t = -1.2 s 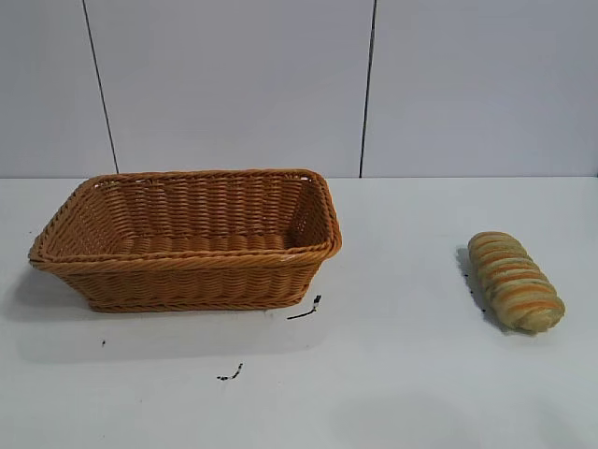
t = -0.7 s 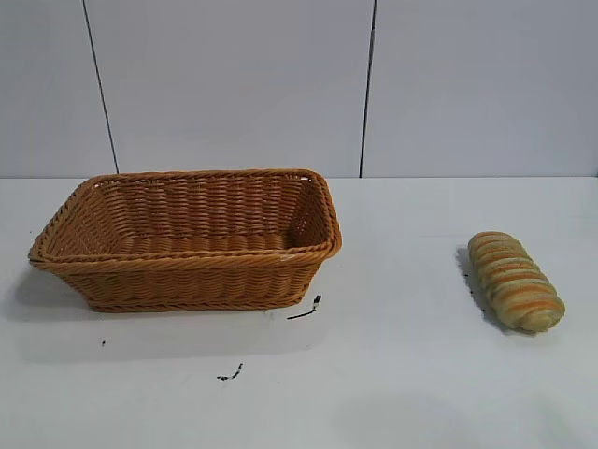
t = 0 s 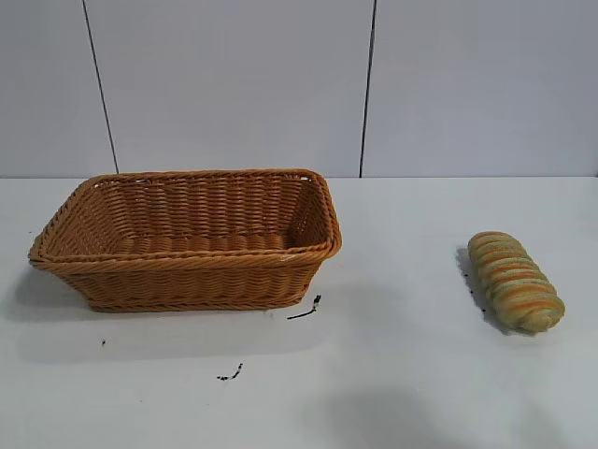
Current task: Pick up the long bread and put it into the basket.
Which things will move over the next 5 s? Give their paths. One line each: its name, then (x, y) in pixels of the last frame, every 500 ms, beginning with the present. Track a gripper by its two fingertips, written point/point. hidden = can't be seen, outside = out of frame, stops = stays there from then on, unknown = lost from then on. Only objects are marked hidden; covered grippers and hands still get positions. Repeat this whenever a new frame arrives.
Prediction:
long striped bread: (515, 282) (515, 282) (515, 282) (515, 282) (519, 259) (490, 161) (411, 117) (320, 157) (229, 197) (184, 225) (180, 243)
robot's right gripper: outside outside (487, 213)/(545, 215) (473, 270)/(527, 271) (496, 277)/(511, 277) (488, 137)/(500, 137) (363, 76)/(373, 75) (216, 119)/(221, 112) (184, 216)/(186, 208) (171, 233)/(184, 199) (172, 125)/(216, 115)

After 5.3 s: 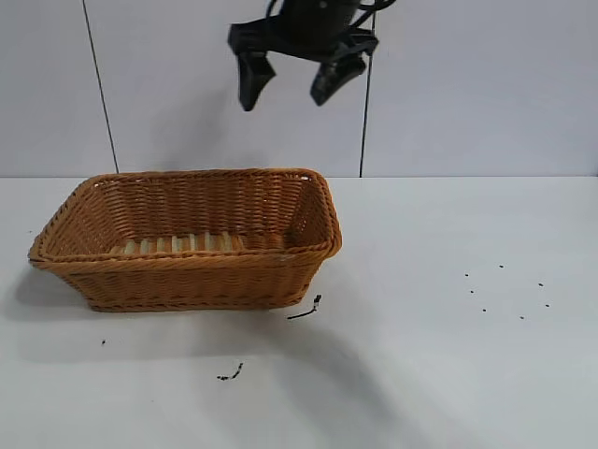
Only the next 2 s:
robot's right gripper: (251, 104)/(295, 104) (431, 97)/(474, 99) (478, 78)/(524, 81) (555, 2)/outside outside

